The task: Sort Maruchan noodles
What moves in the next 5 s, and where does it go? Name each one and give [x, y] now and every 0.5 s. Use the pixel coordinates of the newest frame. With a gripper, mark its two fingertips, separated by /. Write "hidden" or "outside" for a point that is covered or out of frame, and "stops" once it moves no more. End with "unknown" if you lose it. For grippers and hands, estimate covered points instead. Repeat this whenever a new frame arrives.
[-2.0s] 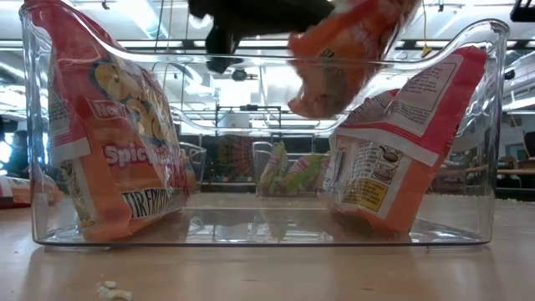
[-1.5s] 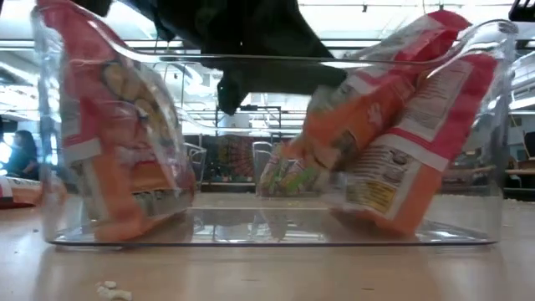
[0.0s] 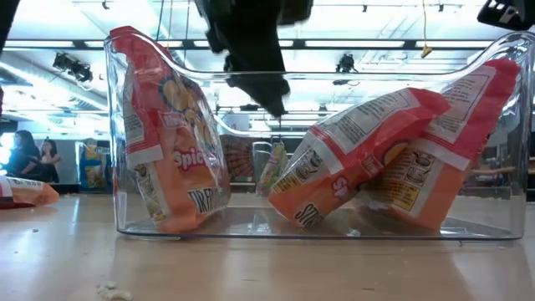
red and orange noodle packet: [440, 148] [438, 148] [464, 137] [472, 140] stops
red and orange noodle packet: [354, 153] [356, 153] [401, 132] [404, 137] [401, 140] stops
red and orange noodle packet: [12, 191] [12, 191] [12, 191] [12, 191] [12, 191] [12, 191] [13, 189] [16, 187] [32, 187] [48, 187] [60, 187]
robot's left gripper: [280, 114]/[284, 96] [276, 180]/[277, 177] [352, 178]/[365, 178] [338, 165]/[348, 160] [263, 66]/[263, 26] [2, 74]/outside outside outside outside [44, 128]/[43, 128] [53, 158]/[30, 161]
robot's right gripper: outside [524, 80]/[490, 96] [469, 133]/[436, 140] [487, 111]/[452, 122] [503, 71]/[470, 86] outside/[522, 74] outside/[529, 79] [518, 75]/[496, 85] outside/[529, 90] outside/[513, 77] outside/[520, 77]

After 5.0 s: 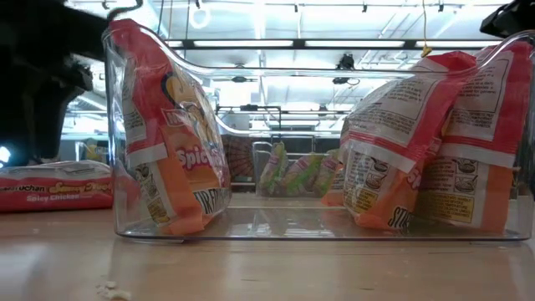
red and orange noodle packet: [60, 187] [60, 187] [61, 180] [66, 142] [70, 104] hidden hidden hidden [280, 49] [264, 106] [322, 157]
robot's left gripper: [53, 158]/[30, 161] [58, 142]/[42, 153] [71, 153]/[64, 175] [63, 191]/[59, 211] [81, 113]/[82, 113] outside outside outside [263, 32]/[265, 31] [224, 75]/[248, 64] [196, 24]/[220, 5]
robot's right gripper: outside/[520, 77] outside/[508, 82] outside/[517, 83] outside/[528, 83] outside outside outside outside outside outside [487, 37]/[462, 54]

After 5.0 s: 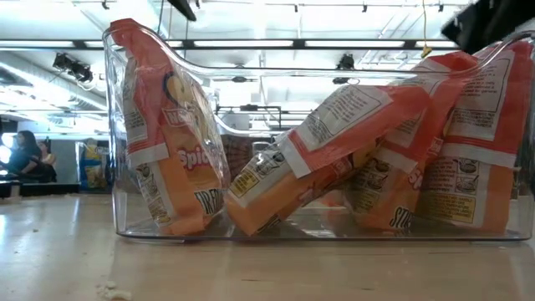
clear plastic bin: [323, 150] [323, 150] [323, 150] [292, 150] [307, 151] [319, 151] stops
red and orange noodle packet: [171, 135] [171, 135] [186, 132] [163, 136] [173, 136] [181, 135] stops
red and orange noodle packet: [474, 142] [474, 142] [474, 142] [438, 142] [451, 143] [461, 144] stops
red and orange noodle packet: [403, 140] [403, 140] [403, 140] [374, 143] [387, 143] [396, 143] stops
red and orange noodle packet: [322, 157] [322, 157] [322, 157] [283, 171] [325, 128] [356, 96] [347, 106] [345, 113] [339, 124] [333, 136] [329, 142]
robot's left gripper: [196, 24]/[220, 5] [251, 46]/[280, 20] [324, 120]/[363, 90] [306, 144]/[324, 134] [326, 50]/[327, 49] [366, 68]/[368, 66] [349, 69]/[360, 57] [339, 69]/[359, 48] [329, 79]/[363, 44] outside outside
robot's right gripper: [487, 37]/[462, 54] [488, 72]/[462, 85] [497, 84]/[471, 94] [501, 84]/[473, 94] [501, 84]/[474, 94] [500, 82]/[474, 93] [522, 67]/[494, 85] [492, 39]/[476, 57] [471, 9]/[458, 31] outside outside

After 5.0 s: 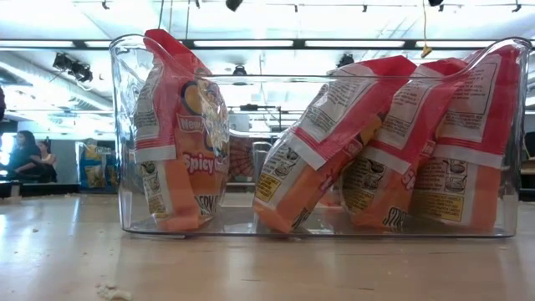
robot's left gripper: outside outside [214, 42]/[215, 40] [174, 31]/[173, 29] outside outside outside [133, 10]/[131, 7] [144, 13]/[144, 11] [140, 37]/[140, 35] [126, 34]/[125, 32]
robot's right gripper: outside outside outside outside outside [442, 21]/[440, 23] [422, 44]/[421, 46] [418, 39]/[417, 41] [413, 57]/[412, 59] [419, 45]/[418, 47] [414, 60]/[413, 62]

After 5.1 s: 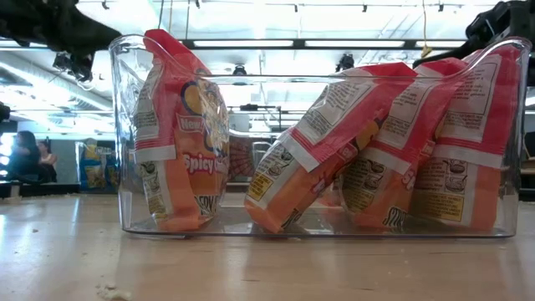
robot's left gripper: [124, 39]/[123, 37] [131, 14]/[130, 12] [134, 51]/[132, 49] [138, 56]/[137, 54] [133, 29]/[131, 27] [133, 53]/[131, 52] [136, 51]/[134, 49] [135, 24]/[133, 22] [139, 47]/[137, 45] [132, 45]/[130, 43] [141, 79]/[140, 77]
robot's right gripper: [413, 66]/[412, 67] [416, 59]/[415, 61] [415, 73]/[414, 74] [421, 63]/[420, 64] [413, 71]/[412, 72] [423, 76]/[422, 77] [423, 77]/[422, 79] [419, 87]/[418, 89] [415, 81]/[414, 83] [415, 73]/[414, 75] [419, 77]/[417, 78]

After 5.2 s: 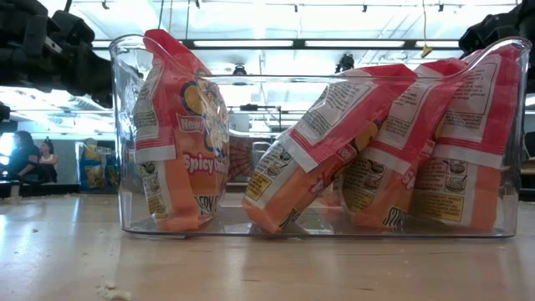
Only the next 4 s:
robot's left gripper: [141, 79]/[140, 77] [142, 69]/[140, 67] stops

